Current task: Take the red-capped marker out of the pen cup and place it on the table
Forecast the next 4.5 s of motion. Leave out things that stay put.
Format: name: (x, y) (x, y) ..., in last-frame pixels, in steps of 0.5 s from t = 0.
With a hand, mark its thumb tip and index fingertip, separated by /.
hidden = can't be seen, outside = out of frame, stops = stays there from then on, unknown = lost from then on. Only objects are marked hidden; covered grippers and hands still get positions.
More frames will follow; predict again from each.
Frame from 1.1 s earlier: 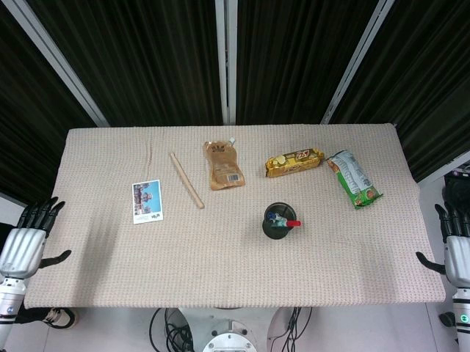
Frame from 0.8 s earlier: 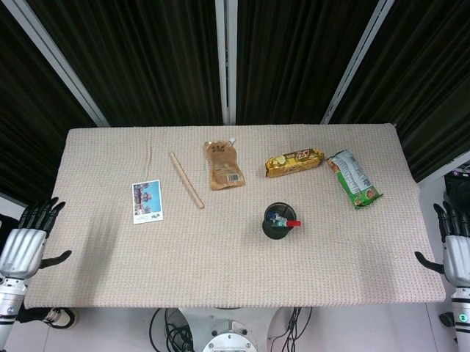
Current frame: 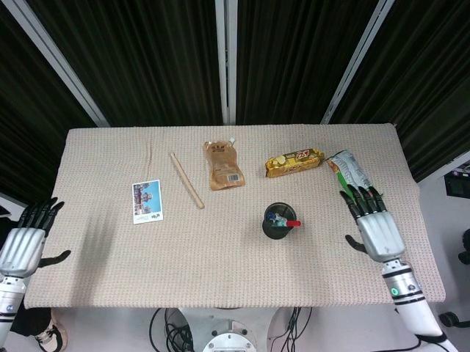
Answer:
red-capped marker: (286, 224) (286, 224) (286, 224) (286, 223) (285, 222) (284, 217) (322, 205) (340, 205) (331, 225) (328, 232)
blue-capped marker: (278, 219) (278, 219) (278, 219) (278, 219) (276, 215) (279, 209) (276, 213) stops
right robot hand: (346, 236)/(340, 191) (311, 229)/(303, 199) (298, 228)/(294, 210) (298, 227)/(295, 212) (298, 225)/(296, 214) (298, 223)/(297, 214) (342, 218)/(342, 210) (352, 214)/(352, 205) (336, 243)/(331, 202) (394, 252)/(407, 202)

